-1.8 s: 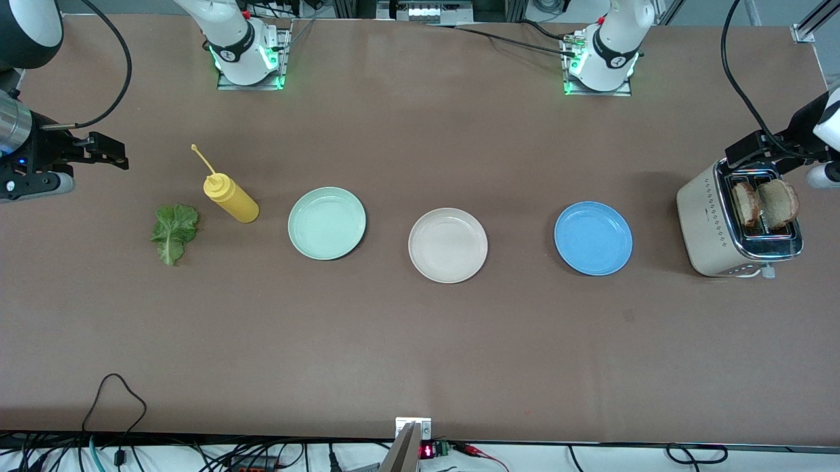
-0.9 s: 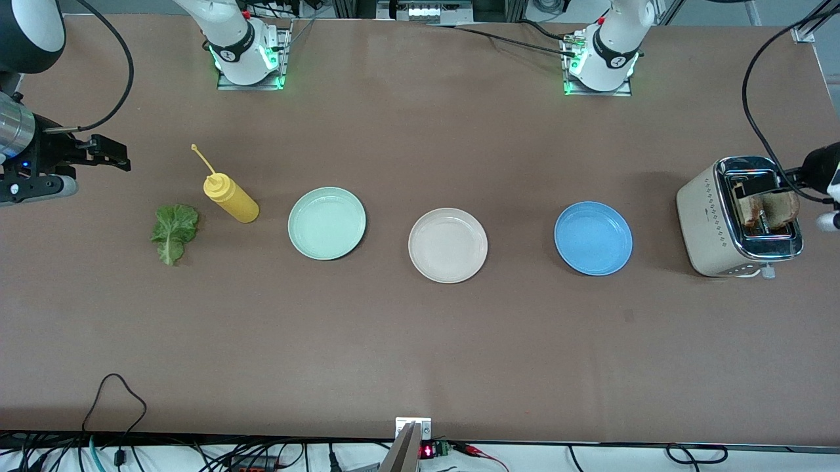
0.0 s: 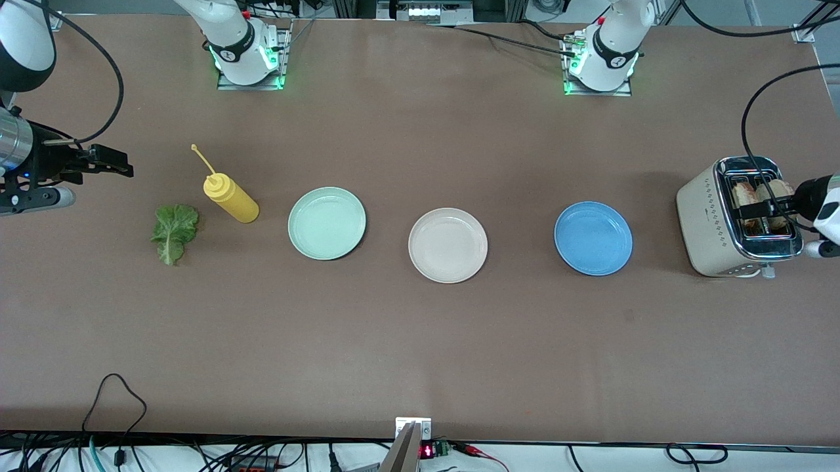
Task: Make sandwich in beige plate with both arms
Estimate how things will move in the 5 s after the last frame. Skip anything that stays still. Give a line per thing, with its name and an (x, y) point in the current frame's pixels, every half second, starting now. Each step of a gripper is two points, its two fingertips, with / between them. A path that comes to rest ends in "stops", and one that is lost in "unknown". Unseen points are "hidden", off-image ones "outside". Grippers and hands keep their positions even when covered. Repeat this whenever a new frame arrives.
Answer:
bread slice: (745, 206) (745, 206) (745, 206) (709, 196) (671, 187) (624, 185) (556, 203) (488, 221) (444, 233) (441, 236) (437, 238)
robot's left gripper: (736, 214)/(776, 208) (731, 213)/(768, 207) (733, 202)/(744, 200) (751, 196)/(754, 195) (774, 174)/(778, 174) (589, 160)/(593, 161) (466, 190)/(470, 191) (447, 217)/(450, 218) (446, 218)/(449, 219) (440, 224)/(443, 225) (444, 227)/(446, 228)
robot's right gripper: (83, 179)/(129, 172) (92, 184)/(136, 178) (105, 182)/(146, 173) (114, 183)/(150, 168) (127, 181)/(156, 160) (155, 184)/(171, 153) (167, 192)/(175, 158) (189, 209)/(195, 175) (209, 221)/(213, 187) (221, 220)/(223, 186) (235, 223)/(236, 189)

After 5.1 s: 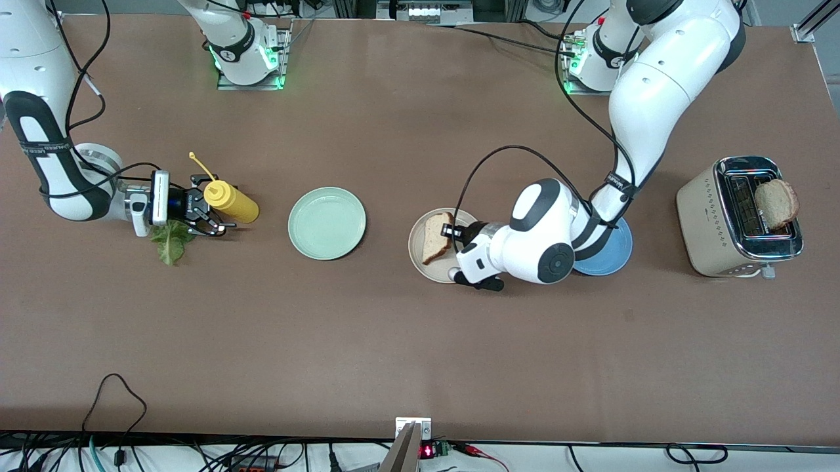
bread slice: (437, 239) (445, 245) (451, 249) stops
yellow mustard bottle: (231, 201) (232, 208) (241, 220) (276, 225) (313, 230) (348, 233) (373, 223) (393, 215) (397, 217) (374, 232) (301, 234)
robot's left gripper: (446, 229)/(447, 229) (461, 240)/(464, 241) (466, 254)/(486, 259) (531, 247)/(567, 256) (625, 246)/(671, 252) (717, 233)/(772, 230) (731, 200)/(787, 195) (722, 192)/(776, 188) (721, 190)/(776, 187) (715, 190)/(768, 187) (728, 189)/(781, 185)
robot's right gripper: (236, 223)/(237, 189) (241, 221)/(242, 198) (250, 232)/(250, 212) (259, 241)/(259, 220) (290, 252)/(292, 230) (344, 241)/(350, 221) (378, 223)/(385, 205) (384, 224)/(390, 208) (391, 225)/(396, 209) (354, 241)/(362, 223) (286, 242)/(293, 222)

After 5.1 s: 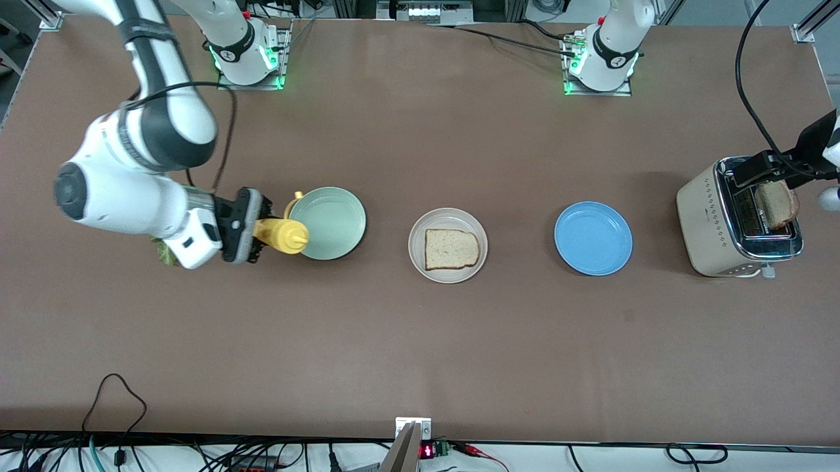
yellow mustard bottle: (280, 235) (242, 222) (245, 215) (247, 209) (249, 203) stops
robot's right gripper: (273, 243)/(278, 222) (242, 232)/(243, 211) (247, 213)/(247, 195) (255, 213)/(254, 196) (258, 214)/(257, 197) (251, 222)/(251, 190) (237, 222)/(238, 189) (216, 223)/(219, 189) (172, 233)/(183, 199) (139, 247)/(165, 228) (131, 251)/(166, 246)

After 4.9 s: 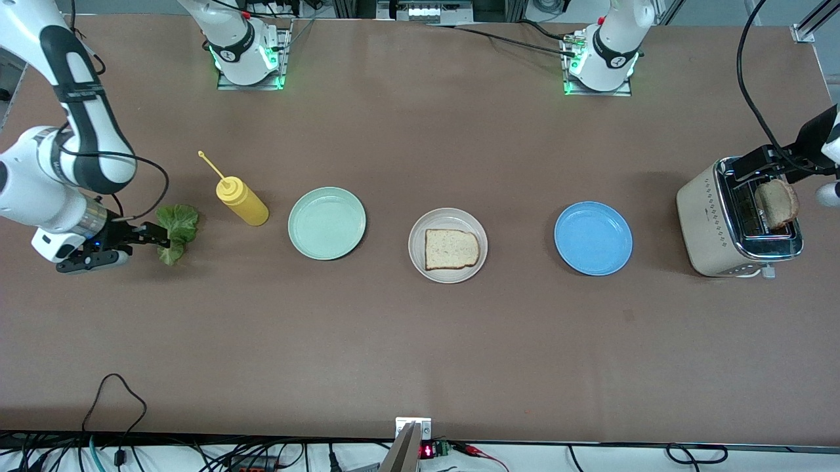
green lettuce leaf: (175, 232) (175, 232) (174, 231) (167, 231) (153, 226) (152, 191) (221, 174) (333, 180) (427, 209) (449, 225) (451, 237)
robot's left gripper: (731, 183)/(784, 179) (731, 184)/(784, 179) (732, 185)/(785, 181) (732, 186)/(786, 182) (738, 187)/(791, 182) (750, 199)/(800, 191) (788, 206)/(832, 196) (794, 210)/(835, 197) (783, 213)/(820, 200) (775, 212)/(802, 203) (777, 209)/(790, 205)
robot's right gripper: (131, 251)/(166, 244) (140, 252)/(175, 249) (150, 254)/(174, 250) (158, 254)/(160, 253) (140, 249)/(141, 248) (138, 216)/(140, 216) (190, 201)/(192, 202) (311, 202)/(312, 202) (401, 216)/(402, 217) (421, 230)/(422, 231) (422, 247)/(422, 249)

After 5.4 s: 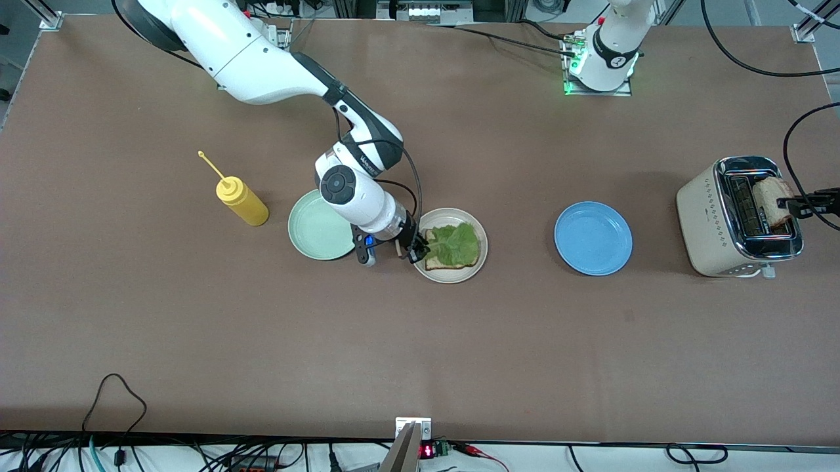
bread slice: (773, 202) (774, 198) (788, 178) (668, 185) (546, 199) (458, 227) (446, 231) (444, 236) (446, 242) (454, 247) (464, 252)
robot's left gripper: (779, 203)/(785, 201) (785, 199)/(789, 198) (807, 173)/(812, 172) (729, 162)/(734, 163) (556, 197)/(559, 199) (470, 228)/(473, 228) (459, 229)/(461, 230) (456, 237)/(458, 237) (460, 243)/(462, 243) (465, 247)/(470, 248) (470, 259)/(487, 266)
robot's right gripper: (424, 246)/(425, 251) (410, 238)/(418, 266) (323, 219)/(352, 245) (181, 214)/(223, 219) (68, 180)/(117, 180) (61, 154)/(114, 153) (71, 176)/(122, 175) (66, 173)/(117, 172) (64, 171)/(115, 170) (58, 173)/(109, 171) (55, 173)/(107, 171)

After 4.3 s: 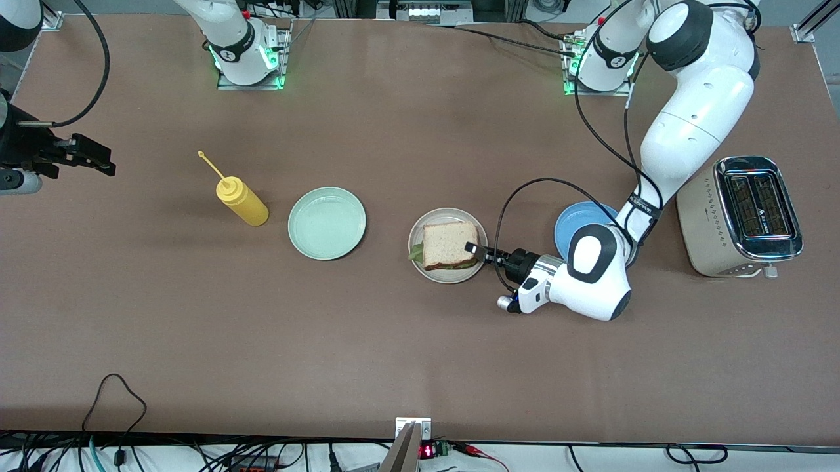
bread slice: (451, 249) (460, 254) (467, 257) stops
bread slice: (450, 245) (461, 250) (469, 254) stops
green lettuce leaf: (446, 248) (455, 252) (462, 254) stops
beige plate: (448, 245) (457, 250) (463, 253) stops
robot's left gripper: (465, 246)/(467, 246) (465, 255)/(478, 260) (481, 262)/(498, 270) (481, 256)/(501, 264) (534, 249)/(558, 259) (573, 250)/(605, 264) (650, 252)/(694, 263) (735, 199)/(786, 200) (724, 189)/(775, 189) (725, 191)/(776, 189) (720, 183)/(771, 182)

